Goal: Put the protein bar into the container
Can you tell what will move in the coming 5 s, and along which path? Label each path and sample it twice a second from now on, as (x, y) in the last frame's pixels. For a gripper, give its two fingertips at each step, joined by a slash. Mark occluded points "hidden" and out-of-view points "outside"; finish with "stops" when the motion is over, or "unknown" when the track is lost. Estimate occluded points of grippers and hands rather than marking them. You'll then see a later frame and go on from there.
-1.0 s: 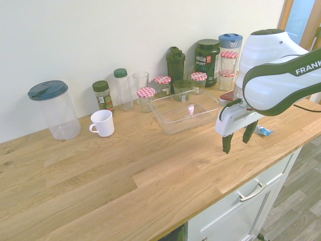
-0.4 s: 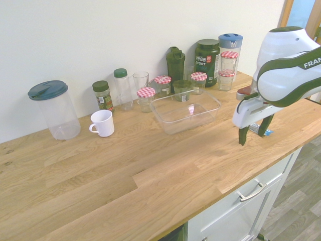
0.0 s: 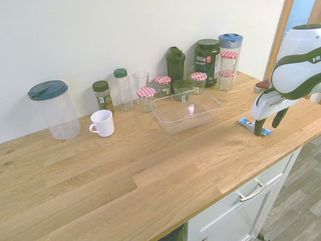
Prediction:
blue wrapped protein bar: (255, 127) (255, 127) (255, 127) (255, 127) (254, 127) (241, 108) (227, 87) (214, 91) (208, 99) (204, 102) (197, 106)
robot gripper: (257, 136)/(274, 128) (255, 133)/(271, 125) (256, 135)/(270, 128) (256, 135)/(267, 129) (257, 134)/(264, 129) (244, 116)/(251, 111) (230, 95)/(237, 91) (216, 99)/(223, 94) (211, 106)/(217, 101) (206, 108)/(213, 104) (200, 112)/(206, 108)

